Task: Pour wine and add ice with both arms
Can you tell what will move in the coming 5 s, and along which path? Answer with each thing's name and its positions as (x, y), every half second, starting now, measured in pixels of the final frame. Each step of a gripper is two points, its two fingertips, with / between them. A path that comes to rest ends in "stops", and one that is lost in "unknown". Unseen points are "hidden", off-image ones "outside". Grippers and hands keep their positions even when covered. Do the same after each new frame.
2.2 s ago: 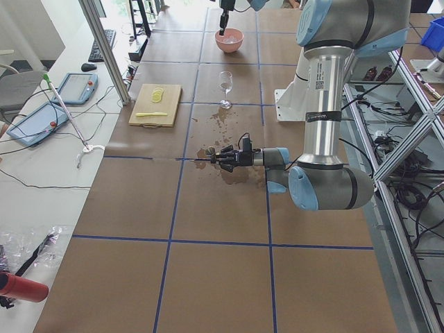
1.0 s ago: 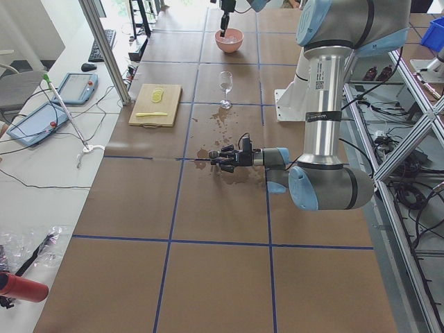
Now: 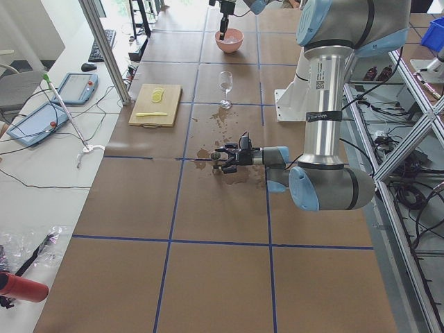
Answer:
robot's left gripper: (213, 166)/(215, 151) (216, 168)/(220, 154) (223, 172)/(229, 158) (238, 165)/(245, 150) (240, 153)/(248, 137) (242, 142)/(249, 126) (239, 138)/(245, 122) (236, 138)/(243, 121) (236, 141)/(243, 124) (212, 149)/(223, 135) (174, 161)/(187, 146)
robot's right gripper: (220, 42)/(221, 42) (220, 42)/(220, 42) (220, 43)/(221, 43) (223, 47)/(223, 48) (224, 63)/(224, 63) (223, 72)/(223, 72) (225, 70)/(226, 70) (225, 69)/(227, 68) (222, 65)/(225, 64) (211, 57)/(214, 54) (204, 44)/(204, 37)

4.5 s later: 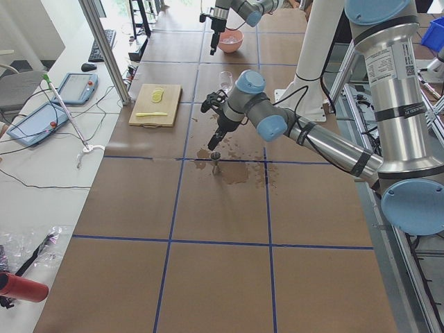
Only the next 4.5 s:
robot's left gripper: (208, 150)/(220, 136) (171, 163)/(184, 148) (164, 188)/(176, 169) (177, 216)/(186, 194) (196, 233)/(201, 209) (198, 236)/(201, 211) (194, 237)/(197, 212) stops
robot's right gripper: (211, 56)/(213, 53) (204, 42)/(203, 35) (199, 20)/(197, 14) (207, 11)/(205, 6) (210, 9)/(209, 4) (212, 8)/(212, 3) stops

